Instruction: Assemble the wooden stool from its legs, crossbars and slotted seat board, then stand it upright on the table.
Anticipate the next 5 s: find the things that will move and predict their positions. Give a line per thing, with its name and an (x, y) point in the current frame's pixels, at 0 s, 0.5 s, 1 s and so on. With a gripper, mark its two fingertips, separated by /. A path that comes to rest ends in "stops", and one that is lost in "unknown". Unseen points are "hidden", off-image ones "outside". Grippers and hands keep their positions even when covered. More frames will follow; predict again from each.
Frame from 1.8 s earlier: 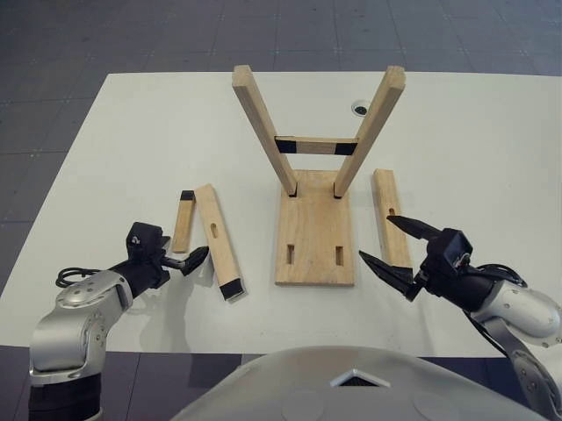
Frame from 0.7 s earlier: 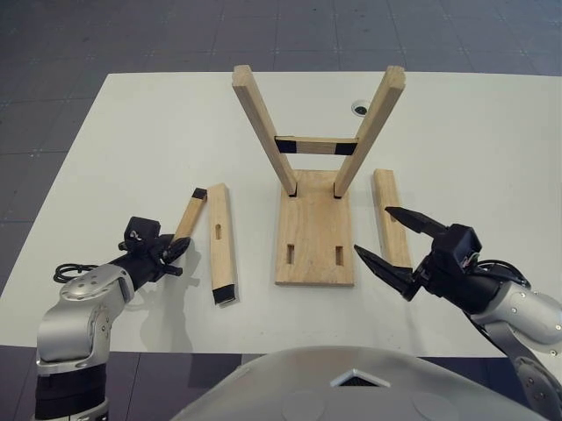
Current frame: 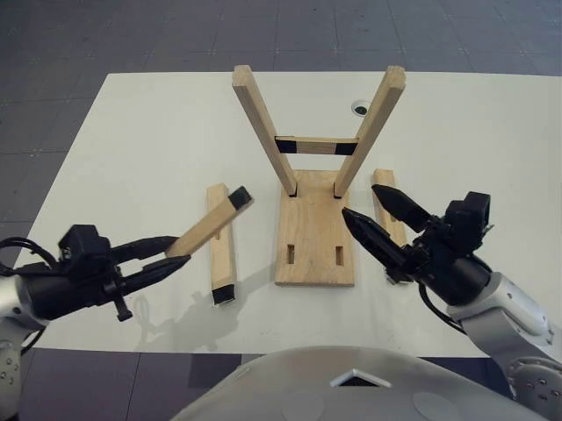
short wooden crossbar with black tape: (209, 225) (275, 222) (301, 224) (315, 222) (320, 220) (342, 213) (420, 195) (415, 194) (410, 193) stops
left gripper: (178, 238)/(191, 256) (243, 235)/(256, 253) (268, 237)/(281, 256) (282, 236)/(294, 256) (287, 234)/(301, 255) (282, 219)/(304, 249) (250, 202)/(287, 246) (227, 195)/(268, 228) (205, 187)/(250, 210) (195, 184)/(242, 203) (195, 184)/(241, 202)
right gripper: (342, 209)/(371, 186) (308, 215)/(338, 198) (293, 198)/(323, 188) (296, 185)/(315, 180) (306, 175)/(315, 173) (330, 165)/(339, 165) (406, 155)/(416, 151) (403, 157)/(413, 154) (400, 159)/(410, 157) stops

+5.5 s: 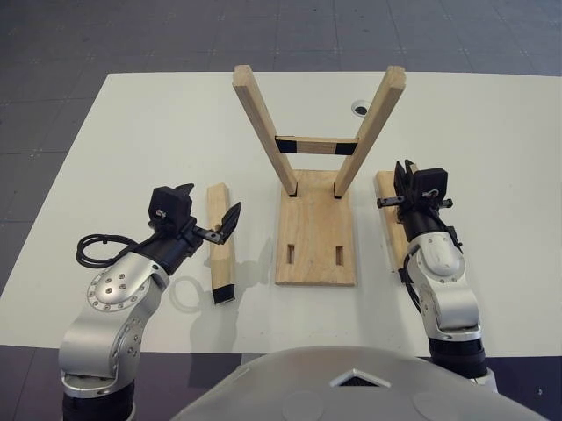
short wooden crossbar with black tape: (405, 192) (421, 188) (433, 178) (430, 195) (430, 195) (423, 198) (427, 197) (424, 200) stops
slotted wooden stool leg: (397, 227) (409, 221) (418, 208) (416, 221) (415, 221) (411, 225) stops
right gripper: (397, 160)/(407, 160) (414, 154)/(424, 153) (426, 142)/(437, 140) (429, 161)/(439, 161) (425, 166)/(437, 166) (407, 197)/(429, 198) (404, 175)/(450, 173) (449, 89)/(532, 89) (421, 95)/(469, 95) (426, 110)/(462, 109) (425, 135)/(456, 134)

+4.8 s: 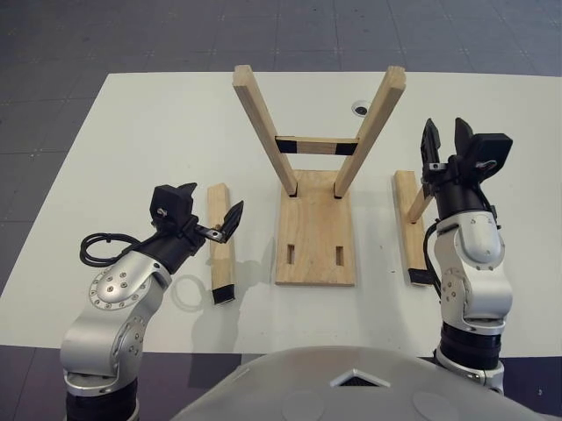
short wooden crossbar with black tape: (423, 203) (424, 203) (424, 203) (424, 203) (424, 203) (414, 202) (515, 86) (496, 83) (399, 156) (376, 172) (372, 174)
slotted wooden stool leg: (412, 227) (412, 227) (412, 227) (412, 227) (412, 227) (403, 225) (488, 111) (436, 101) (294, 160) (256, 171) (244, 170)
left gripper: (197, 183)/(243, 201) (201, 183)/(247, 201) (205, 183)/(251, 201) (210, 182)/(255, 202) (217, 181)/(263, 203) (214, 182)/(263, 203) (253, 190)/(280, 223) (280, 199)/(303, 238) (299, 209)/(329, 249) (306, 212)/(327, 246) (310, 213)/(319, 240)
right gripper: (429, 118)/(458, 118) (419, 160)/(455, 159) (409, 202)/(452, 200) (399, 244)/(450, 241) (386, 248)/(432, 247) (396, 246)/(422, 246) (465, 159)/(500, 162) (437, 170)/(468, 161) (344, 247)/(364, 213) (318, 266)/(337, 229) (309, 270)/(329, 235)

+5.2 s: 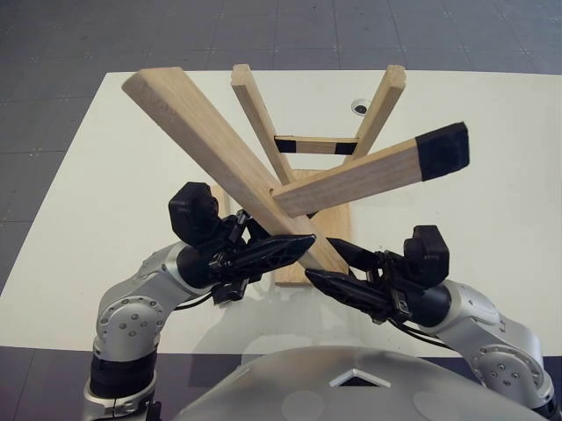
short wooden crossbar with black tape: (371, 175) (366, 178) (359, 185) (348, 197) (335, 211) (322, 225) (309, 234) (311, 246) (309, 241) (309, 243) (310, 255)
slotted wooden stool leg: (239, 170) (246, 173) (247, 183) (242, 196) (237, 206) (231, 217) (229, 232) (235, 239) (235, 236) (235, 238) (237, 249)
left gripper: (312, 214)/(316, 237) (315, 215)/(317, 238) (315, 221)/(315, 245) (306, 224)/(307, 250) (293, 223)/(297, 252) (280, 222)/(287, 254) (275, 223)/(278, 253) (279, 233)/(280, 262) (278, 228)/(280, 257) (278, 230)/(280, 258) (281, 240)/(281, 269)
right gripper: (305, 272)/(326, 238) (305, 273)/(325, 244) (305, 277)/(322, 250) (310, 278)/(326, 248) (321, 274)/(333, 240) (332, 270)/(340, 232) (340, 270)/(349, 232) (342, 268)/(351, 232) (342, 266)/(351, 231) stops

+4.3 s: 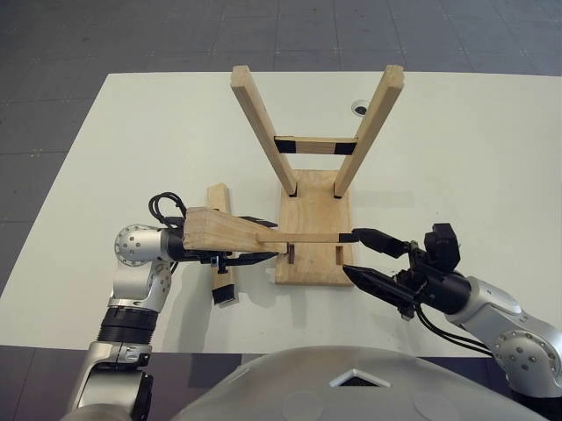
short wooden crossbar with black tape: (308, 238) (310, 250) (311, 262) (314, 266) (320, 265) (324, 260) (338, 241) (342, 240) (345, 246) stops
slotted wooden stool leg: (221, 243) (221, 243) (221, 243) (221, 243) (221, 243) (221, 243) (221, 243) (221, 244) (218, 246) (211, 249) (207, 250)
slotted wooden stool leg: (234, 233) (236, 244) (238, 256) (242, 259) (249, 255) (254, 252) (272, 240) (276, 238) (279, 246) stops
wooden seat board with two legs and crossbar: (316, 184) (319, 190) (321, 195) (323, 198) (328, 198) (328, 194) (326, 179) (331, 179) (331, 183) stops
left gripper: (278, 225)/(279, 253) (280, 236)/(280, 264) (282, 247)/(282, 275) (286, 250)/(285, 279) (290, 249)/(288, 277) (293, 246)/(293, 273) (304, 233)/(307, 261) (303, 230)/(308, 261) (288, 232)/(299, 274) (273, 236)/(280, 287) (231, 233)/(249, 278)
right gripper: (342, 266)/(351, 231) (342, 264)/(352, 229) (342, 262)/(353, 227) (341, 260)/(352, 226) (355, 253)/(365, 217) (411, 231)/(418, 185) (415, 230)/(422, 183) (410, 230)/(418, 181) (406, 230)/(416, 181) (403, 231)/(414, 181) (398, 232)/(411, 183)

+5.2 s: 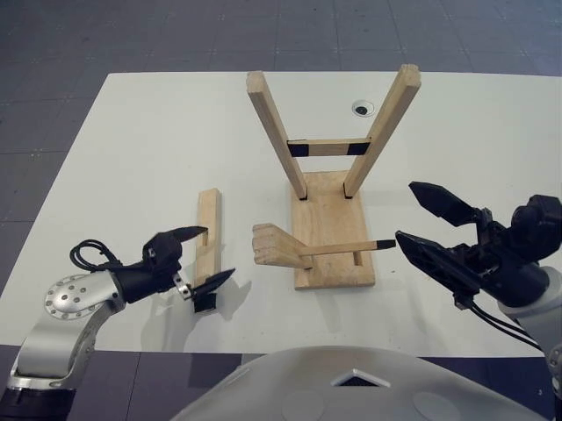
slotted wooden stool leg: (207, 250) (207, 250) (204, 249) (202, 249) (197, 223) (135, 107) (187, 62) (336, 75) (368, 98) (367, 121) (366, 131)
left gripper: (208, 229)/(235, 268) (164, 232)/(228, 252) (168, 240)/(225, 251) (175, 246)/(223, 251) (185, 226)/(209, 230) (125, 130)/(150, 138) (174, 63)/(201, 94) (272, 100)/(291, 146) (299, 126)/(311, 172) (307, 143)/(312, 187) (308, 152)/(315, 194)
right gripper: (396, 232)/(409, 184) (395, 230)/(410, 183) (395, 229)/(411, 183) (395, 228)/(412, 182) (401, 218)/(419, 173) (417, 180)/(437, 133) (364, 175)/(383, 109) (329, 178)/(351, 107) (307, 178)/(325, 116) (286, 176)/(298, 126) (284, 168)/(292, 133)

